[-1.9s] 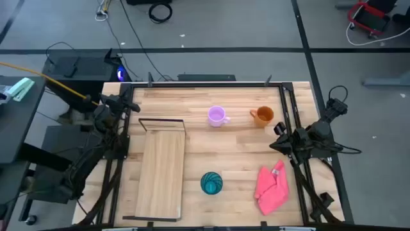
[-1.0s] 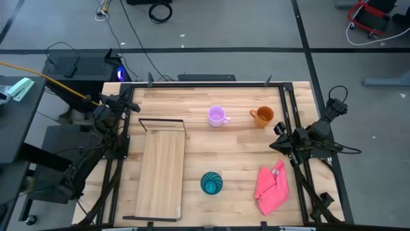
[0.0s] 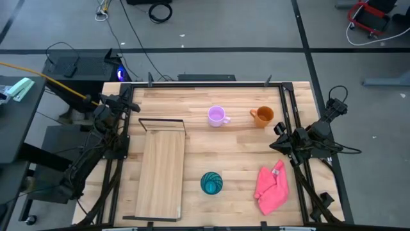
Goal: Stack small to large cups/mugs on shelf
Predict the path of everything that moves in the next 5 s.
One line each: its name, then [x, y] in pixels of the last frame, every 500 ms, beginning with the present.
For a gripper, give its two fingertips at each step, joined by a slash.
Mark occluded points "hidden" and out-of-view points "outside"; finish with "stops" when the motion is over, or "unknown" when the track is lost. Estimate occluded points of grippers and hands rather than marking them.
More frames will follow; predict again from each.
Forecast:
robot's left gripper: [128, 89]/[129, 89] [128, 89]/[129, 89] [128, 89]/[129, 89] [129, 89]/[129, 89] [128, 89]/[129, 89] [128, 89]/[129, 89] [128, 89]/[129, 89] [128, 88]/[129, 89] [133, 89]/[134, 89] [141, 93]/[141, 93] [141, 93]/[141, 93]
robot's right gripper: [270, 146]/[269, 146] [270, 146]/[269, 146] [270, 146]/[269, 146] [270, 146]/[269, 146] [270, 146]/[269, 146] [272, 143]/[272, 143] [283, 130]/[283, 129] [291, 108]/[291, 107] [296, 100]/[295, 97] [287, 89]/[288, 86] [284, 91]/[285, 88]

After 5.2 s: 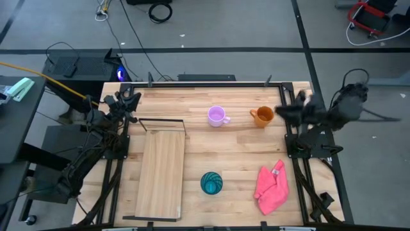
robot's right gripper: [273, 114]/[273, 111] [242, 151]/[242, 147] [225, 128]/[226, 124] [235, 88]/[237, 87] [235, 90]/[237, 88] [225, 106]/[227, 104] [222, 109]/[224, 107] [221, 109]/[223, 107] stops

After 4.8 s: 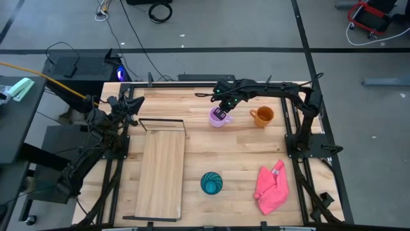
purple mug: [219, 117] [217, 112] [204, 107] [194, 120] [187, 129] [182, 137] [178, 143] [177, 144] [182, 146] [190, 145] [196, 146]
robot's right gripper: [222, 109]/[222, 109] [219, 105]/[219, 105] [209, 98]/[209, 98] [198, 110]/[198, 110] [191, 118]/[191, 117] [183, 128]/[183, 128] [179, 133]/[179, 133] [174, 133]/[174, 133] [174, 134]/[174, 134] [193, 135]/[193, 135] [197, 138]/[197, 138]

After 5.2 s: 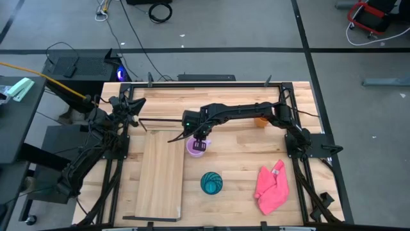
robot's left gripper: [146, 99]/[146, 99] [146, 99]/[146, 99] [146, 99]/[146, 100] [146, 99]/[147, 101] [144, 106]/[144, 109] [139, 116]/[138, 120] [128, 117]/[126, 121] [154, 113]/[152, 116] [179, 127]/[178, 130] [173, 138]/[173, 140] [183, 137]/[184, 142]
robot's right gripper: [196, 138]/[196, 138] [195, 139]/[195, 139] [195, 140]/[195, 139] [195, 141]/[195, 138] [196, 136]/[197, 133] [206, 127]/[206, 124] [212, 132]/[212, 128] [215, 138]/[215, 134] [226, 140]/[227, 136] [233, 142]/[234, 138] [233, 140]/[235, 137]

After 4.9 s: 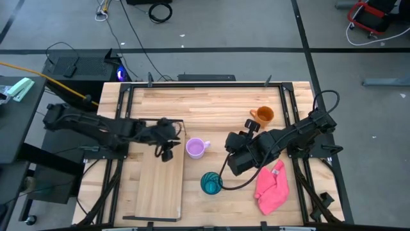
robot's left gripper: [180, 138]/[181, 142] [187, 134]/[188, 139] [190, 134]/[191, 139] [194, 132]/[195, 137] [193, 134]/[194, 139] [193, 137]/[193, 141] [193, 134]/[194, 139] [200, 130]/[201, 135] [201, 130]/[202, 135] [203, 133]/[203, 137] [196, 130]/[195, 135]
robot's right gripper: [233, 141]/[235, 138] [236, 125]/[238, 122] [253, 116]/[254, 115] [255, 122]/[256, 121] stops

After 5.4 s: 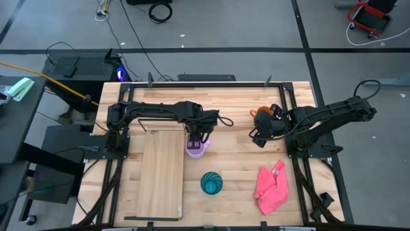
purple mug: [196, 148] [196, 148] [197, 147] [197, 147] [198, 145] [198, 146] [191, 147] [178, 147] [166, 148] [163, 148] [161, 149]
robot's left gripper: [197, 131]/[197, 137] [198, 135]/[198, 141] [198, 134]/[198, 139] [198, 137]/[198, 137] [197, 136]/[197, 136] [200, 136]/[200, 137] [193, 137]/[193, 137] [178, 136]/[178, 136] [164, 138]/[164, 139] [161, 139]/[161, 139] [161, 137]/[161, 137]

